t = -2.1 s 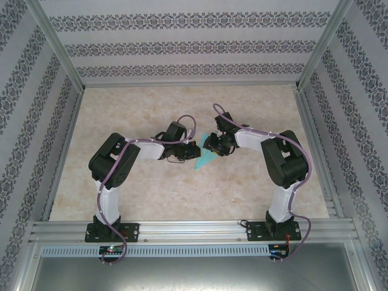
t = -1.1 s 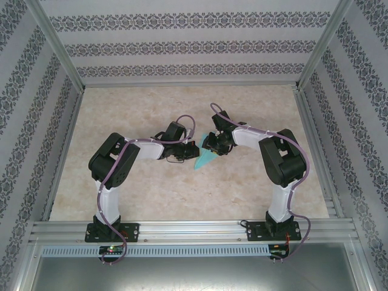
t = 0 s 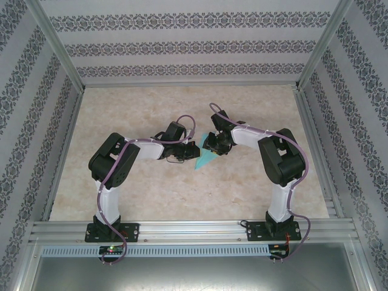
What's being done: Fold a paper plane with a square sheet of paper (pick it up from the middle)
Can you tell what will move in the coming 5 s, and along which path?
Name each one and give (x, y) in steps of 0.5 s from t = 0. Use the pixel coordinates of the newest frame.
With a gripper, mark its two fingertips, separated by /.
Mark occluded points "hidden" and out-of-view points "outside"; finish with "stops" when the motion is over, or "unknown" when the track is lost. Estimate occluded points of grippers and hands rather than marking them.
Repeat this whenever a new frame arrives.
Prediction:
robot's right gripper: (206, 150)/(213, 153) (207, 151)/(213, 153) (207, 151)/(213, 153) (207, 150)/(212, 152) (207, 148)/(213, 151) (204, 146)/(205, 147) (206, 148)/(207, 149) stops

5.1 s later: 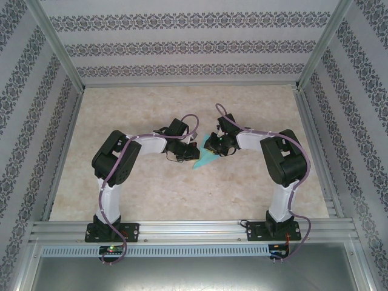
robot's right gripper: (206, 148)/(208, 149) (207, 148)/(208, 149) (206, 149)/(207, 149) (221, 138)/(221, 139) (206, 145)/(206, 145) (218, 138)/(218, 138) (224, 132)/(224, 132) (205, 150)/(205, 150) stops

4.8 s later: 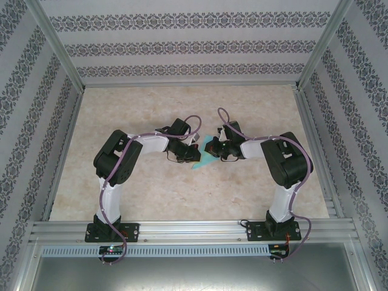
robot's left gripper: (200, 162)/(200, 162) (195, 167)/(195, 167) (191, 171)/(191, 171) (190, 165)/(190, 165) (199, 164)/(200, 164) (195, 170)/(195, 170) (188, 173)/(188, 173) (194, 164)/(195, 164) stops
robot's right gripper: (205, 151)/(205, 151) (204, 152)/(205, 152) (204, 152)/(204, 152) (204, 152)/(204, 152) (204, 152)/(204, 152) (204, 152)/(204, 152) (204, 152)/(204, 152) (202, 150)/(202, 150) (196, 151)/(197, 152) (196, 157)/(197, 157) (208, 146)/(208, 146)

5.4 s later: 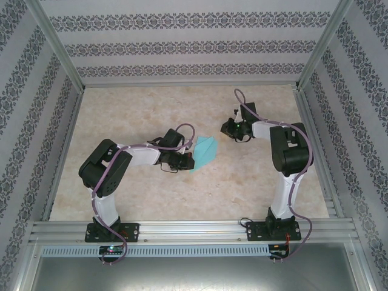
folded turquoise paper: (204, 152) (202, 153) (201, 154) (201, 155) (200, 154) (199, 143) (197, 132) (194, 132) (190, 136) (175, 134) (166, 137)
robot's left gripper: (194, 168)/(194, 168) (186, 151)/(200, 151) (163, 145)/(182, 141) (163, 149)/(180, 144) (165, 146)/(183, 140) (168, 150)/(184, 142) (183, 149)/(192, 137) (190, 140)/(194, 131) (191, 138)/(192, 136) (175, 137)/(175, 137) (158, 139)/(159, 139)
robot's right gripper: (221, 131)/(222, 132) (210, 133)/(219, 139) (204, 140)/(214, 148) (198, 144)/(206, 150) (195, 146)/(201, 150) (198, 144)/(198, 144) (196, 126)/(197, 127) (194, 127)/(194, 128) (194, 131)/(195, 133) (214, 126)/(224, 132) (224, 130)/(237, 136)

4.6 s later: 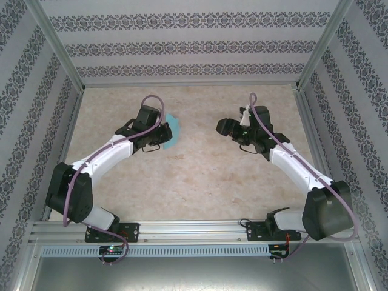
folded turquoise paper: (169, 131) (166, 138) (162, 145) (161, 149) (161, 149) (170, 150) (182, 150) (185, 150) stops
robot's left gripper: (170, 135)/(170, 135) (159, 141)/(160, 141) (158, 142)/(178, 144) (128, 156)/(147, 147) (124, 159)/(141, 147) (127, 159)/(144, 147) (136, 156)/(151, 145) (153, 154)/(166, 143) (167, 156)/(177, 147) (171, 156)/(179, 149) (174, 155)/(179, 150)
robot's right gripper: (217, 127)/(228, 133) (225, 131)/(238, 138) (224, 134)/(237, 141) (175, 152)/(181, 153) (158, 161)/(163, 161) (168, 164)/(174, 163) (193, 153)/(202, 152) (186, 151)/(194, 153) (188, 155)/(195, 156) (189, 153)/(195, 155) (190, 152)/(195, 155)

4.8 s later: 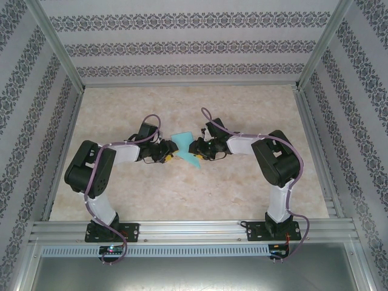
folded turquoise paper: (185, 148) (185, 148) (186, 148) (187, 148) (184, 148) (178, 148) (172, 149) (169, 149) (169, 150) (169, 151) (172, 153)
robot's left gripper: (173, 156)/(178, 151) (175, 154)/(179, 151) (177, 153)/(181, 150) (182, 148)/(183, 148) (179, 148)/(179, 148) (172, 149)/(172, 149) (168, 150)/(169, 149) (169, 151)/(170, 150) (170, 151)/(171, 150) (164, 150)/(167, 145) (155, 147)/(161, 140)
robot's right gripper: (190, 152)/(195, 155) (190, 152)/(195, 155) (190, 152)/(195, 155) (190, 153)/(195, 155) (190, 152)/(201, 149) (183, 154)/(193, 146) (179, 153)/(188, 144) (172, 162)/(178, 153) (172, 158)/(176, 152) (174, 154)/(175, 154) (176, 155)/(176, 155)

